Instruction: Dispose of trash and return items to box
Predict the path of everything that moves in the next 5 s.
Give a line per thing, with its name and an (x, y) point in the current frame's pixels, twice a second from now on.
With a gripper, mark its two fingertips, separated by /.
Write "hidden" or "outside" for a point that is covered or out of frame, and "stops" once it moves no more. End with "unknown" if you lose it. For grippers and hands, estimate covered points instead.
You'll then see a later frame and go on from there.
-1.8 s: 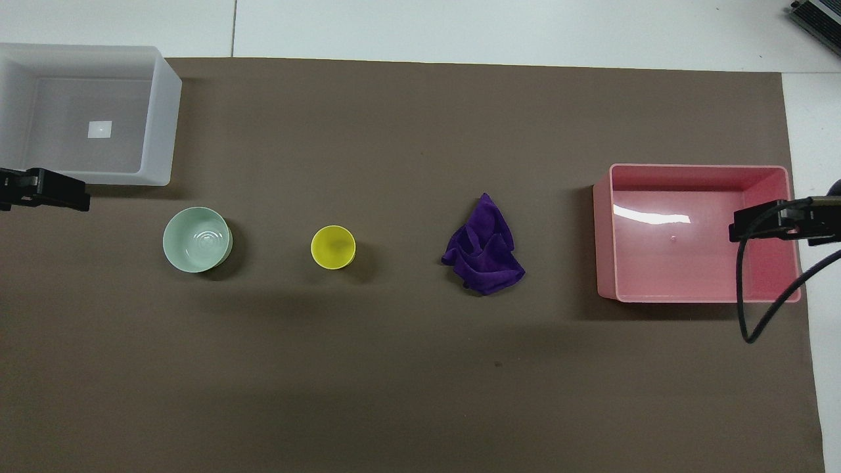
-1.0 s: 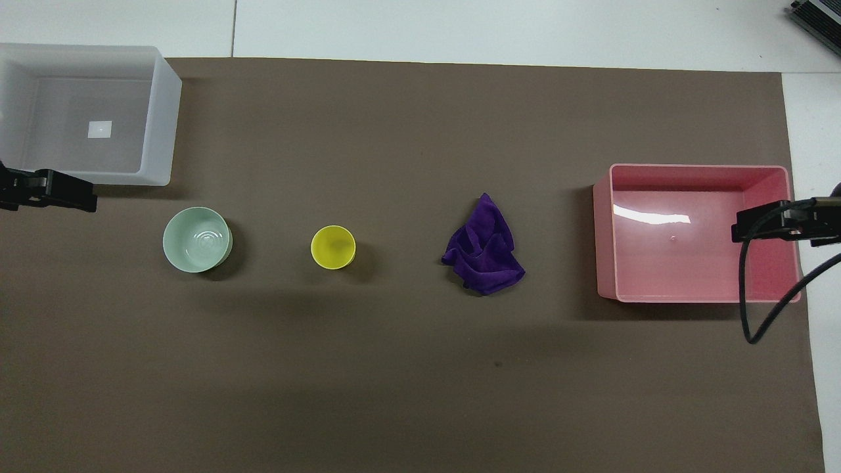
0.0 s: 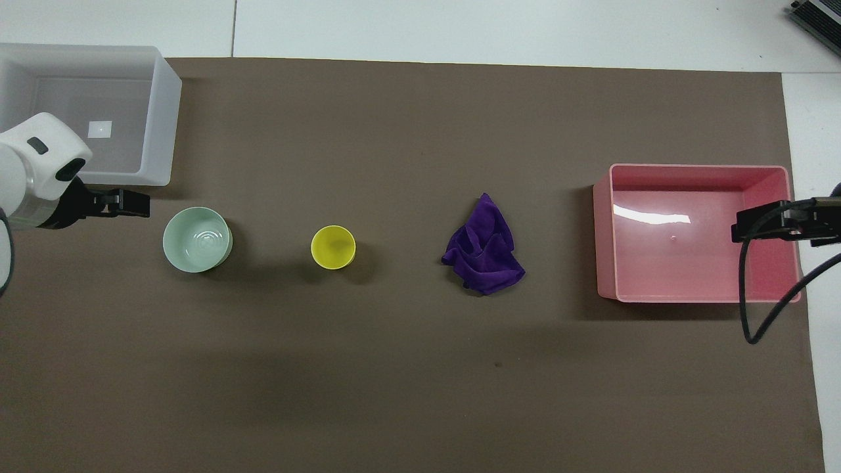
pale green bowl: (197, 239) (197, 239) (197, 239) (198, 235) (183, 213) (135, 168) (92, 122) (83, 99) (89, 103) (95, 114) (95, 115)
robot's left gripper: (145, 209)/(86, 211) (177, 221)/(125, 223) (196, 229)/(148, 232) (186, 235)/(171, 235) (159, 219)/(157, 219) (107, 171)/(105, 172) (50, 117)/(48, 117) (57, 104)/(55, 105) (58, 113)/(56, 113) (70, 117)/(62, 119) (71, 93)/(22, 101)
robot's right gripper: (813, 238)/(738, 234) (813, 238)/(738, 234) (813, 238)/(738, 234) (813, 238)/(738, 234) (813, 238)/(738, 234) (813, 238)/(738, 234) (813, 238)/(738, 234) (811, 238)/(737, 234) (732, 213)/(664, 212) (579, 207)/(522, 209) (516, 237)/(468, 245)

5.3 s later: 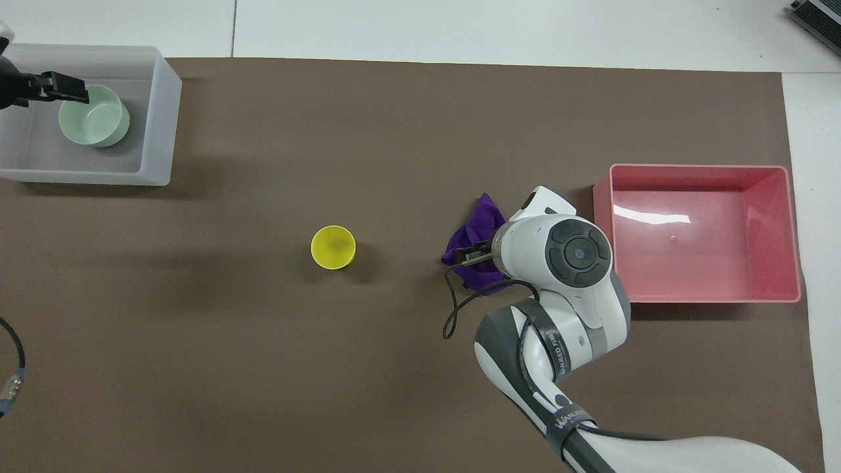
yellow cup: (334, 247) (334, 247) (334, 247) (334, 247) (334, 247) (330, 240) (264, 189) (151, 123) (77, 96) (72, 99) (85, 116)
crumpled purple cloth: (484, 248) (484, 248) (484, 248) (484, 248) (508, 246) (561, 246) (642, 231) (709, 218) (708, 219) (678, 227) (671, 230)
robot's left gripper: (79, 94)/(23, 98) (167, 150)/(111, 147) (266, 185)/(216, 179) (319, 234)/(271, 224) (330, 245)/(294, 240) (315, 237)/(313, 237) (253, 190)/(251, 190) (121, 118)/(120, 118) (37, 89)/(35, 90) (46, 102)/(44, 102) (63, 119)/(61, 120)
robot's right gripper: (513, 240)/(467, 251) (503, 245)/(459, 257) (485, 250)/(460, 259) (474, 255)/(470, 256) (509, 248)/(504, 250) (562, 251)/(556, 252) (641, 232)/(635, 232) (737, 218)/(731, 219) (704, 224)/(700, 226) (677, 234)/(673, 235) (681, 232)/(654, 237)

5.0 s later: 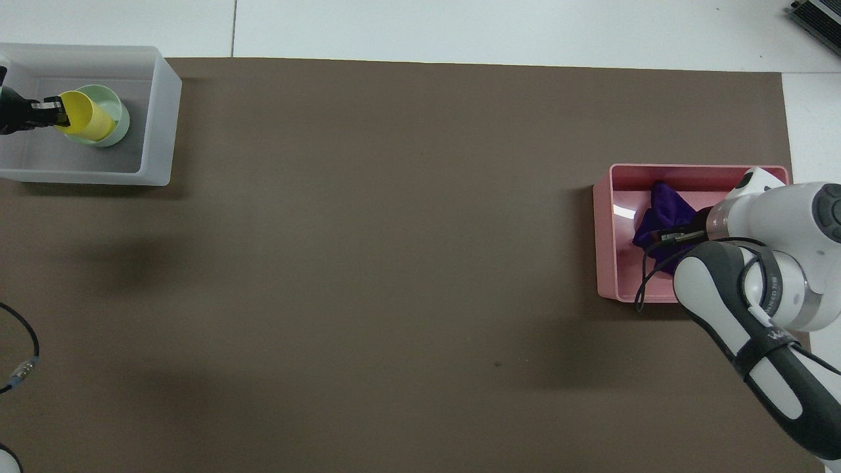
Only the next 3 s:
robot's left gripper: (62, 119)/(61, 119) (78, 115)/(52, 122) (80, 99)/(25, 104) (134, 156)/(73, 153) (128, 197)/(62, 190) (101, 202)/(31, 195) (91, 214)/(20, 210)
robot's right gripper: (680, 232)/(655, 237) (702, 217)/(653, 223) (686, 215)/(631, 217) (728, 208)/(662, 210) (767, 214)/(693, 214) (793, 218)/(720, 217) (803, 217)/(729, 221)

